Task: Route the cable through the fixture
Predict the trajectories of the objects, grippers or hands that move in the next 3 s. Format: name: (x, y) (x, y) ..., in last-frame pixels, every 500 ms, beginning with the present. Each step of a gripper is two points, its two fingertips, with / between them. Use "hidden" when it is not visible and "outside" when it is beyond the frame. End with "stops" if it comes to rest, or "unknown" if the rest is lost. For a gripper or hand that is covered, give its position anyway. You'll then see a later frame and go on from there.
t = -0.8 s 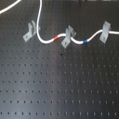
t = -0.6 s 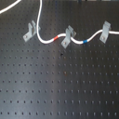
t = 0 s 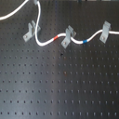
white cable with red and blue tape: (53, 39) (54, 40) (54, 40) (56, 40) (57, 38) (58, 37) (58, 36)
robot gripper: (36, 5)/(37, 4) (32, 11)/(34, 10) (29, 18)/(31, 16) (27, 24)/(29, 23) (25, 27)/(27, 25) (22, 25)/(24, 24) (20, 25)/(22, 23)

